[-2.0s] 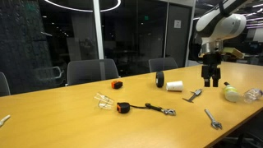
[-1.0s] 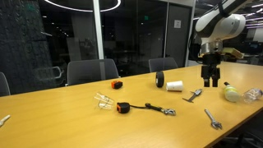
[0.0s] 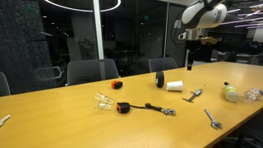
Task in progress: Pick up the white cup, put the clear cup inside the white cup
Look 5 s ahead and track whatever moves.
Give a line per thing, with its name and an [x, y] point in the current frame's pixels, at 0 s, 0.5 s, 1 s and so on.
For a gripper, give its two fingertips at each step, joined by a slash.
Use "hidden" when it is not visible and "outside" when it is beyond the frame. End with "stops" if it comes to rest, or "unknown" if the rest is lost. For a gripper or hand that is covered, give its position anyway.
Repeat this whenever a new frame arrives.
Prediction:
white paper cup: [175, 86] [175, 86] [175, 86] [176, 86] [177, 86] [179, 85] [180, 85] [184, 83] [183, 82] [176, 81] [174, 86]
gripper: [189, 66]/[189, 70] [173, 72]/[175, 78] [168, 79]/[171, 84] [172, 81]/[176, 85] [174, 85]/[177, 87] [179, 84]/[180, 86] [178, 84]/[179, 85] [182, 83]/[183, 85] [180, 82]/[181, 83] [173, 80]/[174, 82] [172, 86]/[173, 87]

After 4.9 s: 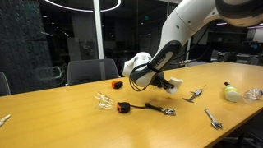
gripper: [172, 85]/[173, 86] [172, 88]/[173, 90] [172, 88]/[174, 91] [169, 87]/[175, 93] [166, 84]/[172, 91] [160, 75]/[163, 81] [163, 66]/[162, 71] [164, 69]/[158, 72] [158, 82]/[147, 84] [147, 81]/[134, 81] [137, 81]/[126, 86]

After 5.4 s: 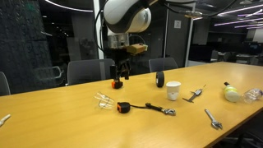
clear plastic cup: [104, 102] [104, 102] [104, 102] [104, 102] [104, 102] [103, 103] [103, 102] [109, 95] [123, 79] [141, 66] [156, 66]
gripper: [127, 79]/[119, 86] [116, 79]/[110, 85] [114, 89]/[109, 96] [110, 93]/[104, 100] [109, 96]/[103, 102] [109, 98]/[103, 104] [107, 100]/[104, 104] [111, 97]/[109, 98] [123, 79]/[121, 80] [147, 66]/[145, 66] [159, 68]/[157, 67]

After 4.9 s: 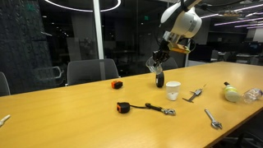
clear plastic cup: [154, 66] [160, 68] [166, 70] [170, 72] [172, 74] [174, 75] [176, 77] [175, 78] [174, 80] [175, 80] [176, 81]
gripper: [157, 67]/[155, 67] [164, 69]/[161, 69] [169, 72]/[166, 72] [173, 71]/[170, 71] [176, 73]/[172, 73] [176, 74]/[173, 74] [178, 75]/[175, 75] [177, 77]/[174, 77] [175, 78]/[172, 78] [176, 79]/[173, 79] [178, 79]/[175, 79]

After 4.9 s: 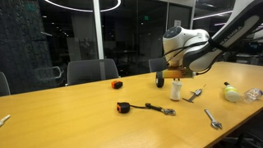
gripper: [178, 79]/[175, 79] [178, 80]/[175, 80] [180, 82]/[172, 82] [184, 83]/[169, 84] [184, 83]/[169, 84] [185, 81]/[170, 82] [186, 79]/[171, 80] [184, 74]/[168, 76] [185, 65]/[169, 67] [211, 62]/[198, 67] [223, 68]/[217, 74]

